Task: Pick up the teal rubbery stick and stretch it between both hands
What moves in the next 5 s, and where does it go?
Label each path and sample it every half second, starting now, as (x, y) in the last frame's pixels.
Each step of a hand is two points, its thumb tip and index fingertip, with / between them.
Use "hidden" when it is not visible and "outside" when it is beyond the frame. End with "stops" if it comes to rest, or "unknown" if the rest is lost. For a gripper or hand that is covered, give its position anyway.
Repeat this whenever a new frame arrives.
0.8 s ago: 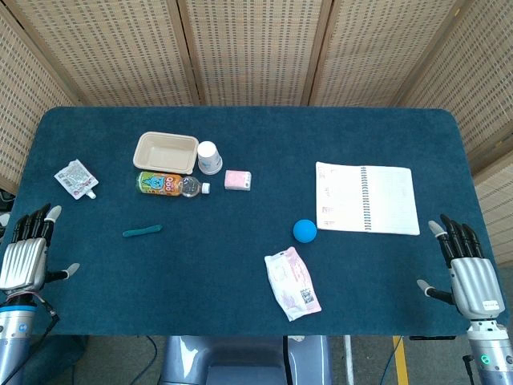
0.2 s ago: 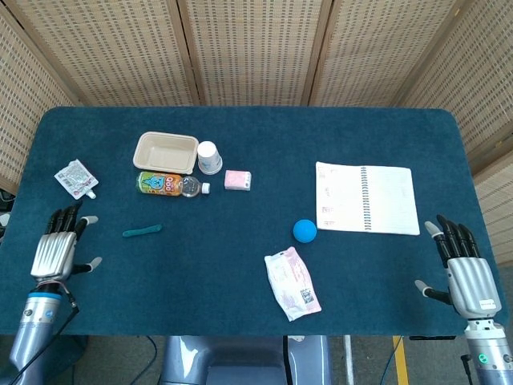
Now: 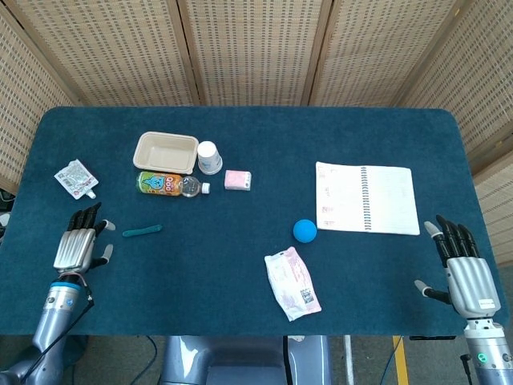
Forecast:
teal rubbery stick: (142, 231) (142, 231) (143, 230) (146, 230) (147, 229) (148, 229) (153, 226) (179, 226) (231, 233) (265, 238) (275, 237)
left robot hand: (111, 246)/(114, 228) (124, 241)/(127, 230) (127, 240)/(129, 229) (131, 237)/(132, 227) (133, 235)/(135, 226) (134, 233)/(136, 226) (138, 230)/(140, 223) (164, 228)/(167, 221) (217, 235)/(222, 228) (251, 238)/(257, 232) (261, 237)/(266, 231)
right robot hand: (416, 282)/(426, 223) (416, 281)/(425, 222) (415, 281)/(424, 222) (415, 280)/(425, 222) (414, 280)/(425, 221) (413, 280)/(424, 221) (410, 280)/(421, 221) (395, 279)/(400, 221) (361, 270)/(356, 221) (329, 263)/(320, 224) (311, 257)/(303, 223)

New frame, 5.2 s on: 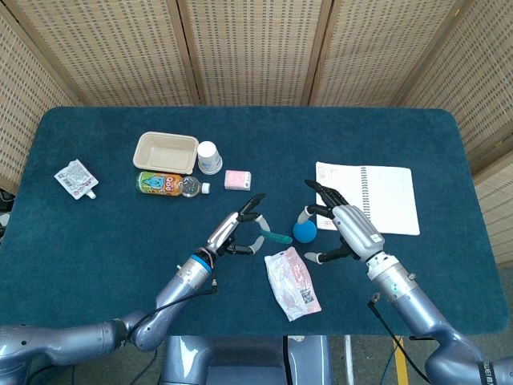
teal rubbery stick: (277, 237) (281, 237) (281, 238) (281, 238) (280, 238) (277, 239) (274, 237) (267, 229) (258, 210) (251, 197) (290, 204)
left robot hand: (262, 237)/(268, 230) (268, 237)/(273, 230) (267, 238)/(273, 232) (268, 240)/(273, 233) (267, 239)/(273, 233) (266, 238)/(272, 233) (261, 234)/(267, 229) (244, 222)/(248, 217) (193, 199)/(196, 195) (129, 181)/(133, 176) (78, 173)/(81, 168)
right robot hand: (305, 255)/(299, 222) (298, 256)/(294, 230) (291, 249)/(289, 233) (289, 245)/(289, 234) (289, 245)/(289, 235) (286, 245)/(285, 237) (285, 247)/(283, 239) (290, 241)/(287, 234) (318, 225)/(314, 218) (366, 214)/(362, 208) (412, 219)/(407, 213)

